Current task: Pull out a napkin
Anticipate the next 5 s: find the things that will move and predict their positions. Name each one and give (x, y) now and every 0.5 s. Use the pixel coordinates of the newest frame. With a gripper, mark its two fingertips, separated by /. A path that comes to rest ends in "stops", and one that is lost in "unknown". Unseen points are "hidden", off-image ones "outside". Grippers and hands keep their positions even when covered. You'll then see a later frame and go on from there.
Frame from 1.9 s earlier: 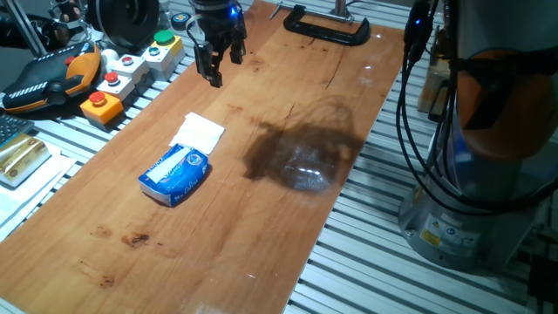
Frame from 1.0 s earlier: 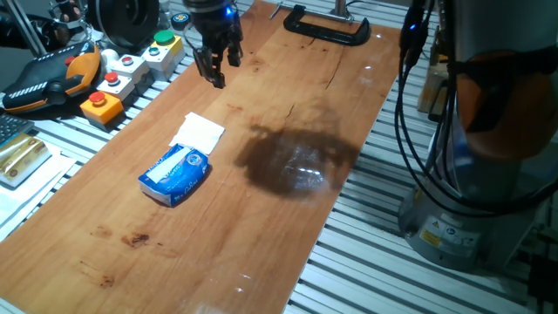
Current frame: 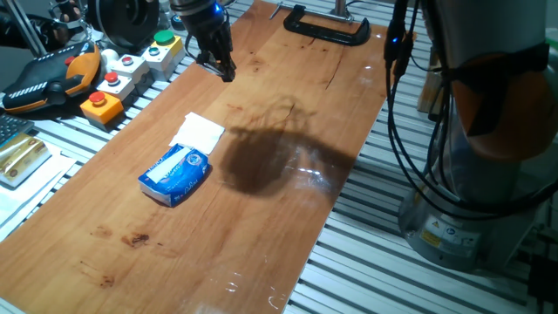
gripper: (229, 78)/(229, 78) (229, 78)/(229, 78) (229, 78)/(229, 78) (229, 78)/(229, 78) (222, 81)/(223, 80) (189, 94)/(200, 81) (161, 109)/(178, 92) (144, 127)/(163, 108) (141, 137)/(160, 117) (138, 143)/(156, 123) (145, 149)/(165, 129)

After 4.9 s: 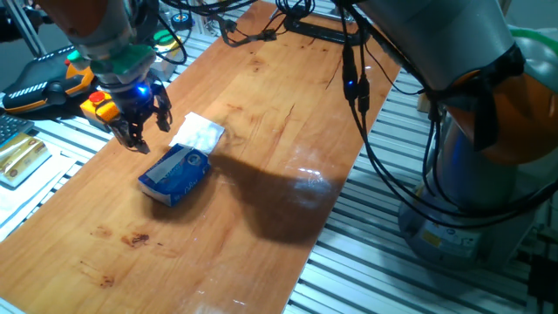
gripper: (144, 148)/(164, 129) (145, 152)/(166, 132) (148, 160)/(168, 140) (150, 167)/(170, 147) (153, 171)/(173, 151) (153, 171)/(172, 151) (153, 171)/(172, 151) (153, 171)/(173, 151) (154, 174)/(174, 154) (158, 181)/(177, 162) (166, 178)/(173, 170)

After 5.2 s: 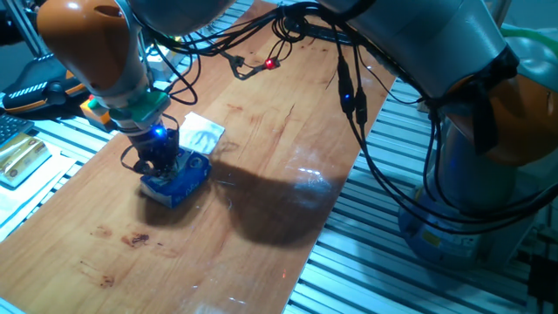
gripper: (168, 176)/(171, 172) (168, 172)/(168, 172) (165, 163)/(165, 163) (163, 153)/(163, 153) (157, 152)/(160, 149) (156, 153)/(164, 146) (157, 153)/(172, 143) (156, 154)/(176, 144) (155, 154)/(176, 146) (155, 154)/(176, 148) (157, 158)/(179, 151)

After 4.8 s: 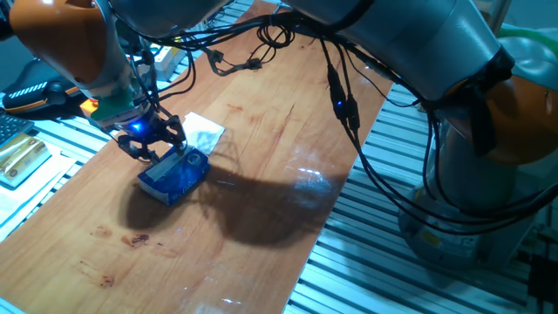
white napkin: (168, 163) (169, 163) (169, 163) (170, 163) (170, 163) (169, 160) (168, 155) (168, 150) (170, 146) (172, 142) (173, 140)
gripper: (156, 158)/(178, 151) (158, 158)/(179, 150) (160, 159)/(179, 152) (165, 158)/(175, 154) (169, 155)/(169, 155) (164, 146)/(164, 146) (162, 135)/(162, 135) (162, 125)/(162, 125) (166, 116)/(166, 116) (169, 109)/(169, 109) (170, 109)/(170, 109)

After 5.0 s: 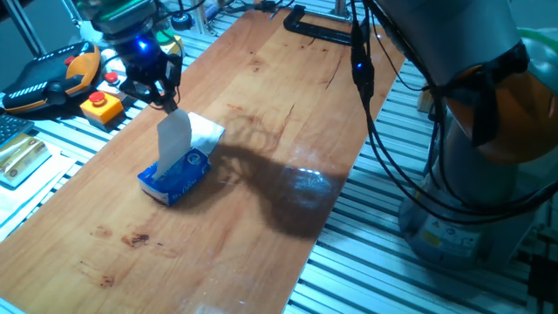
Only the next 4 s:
white napkin: (173, 140) (173, 142) (177, 137) (182, 130) (211, 142) (233, 154) (238, 154) stops
gripper: (170, 109)/(170, 109) (169, 110)/(169, 110) (168, 109)/(168, 109) (177, 89)/(177, 89) (190, 79)/(191, 78) (178, 88)/(190, 78) (168, 100)/(175, 95) (176, 97)/(176, 97) (183, 97)/(183, 97)

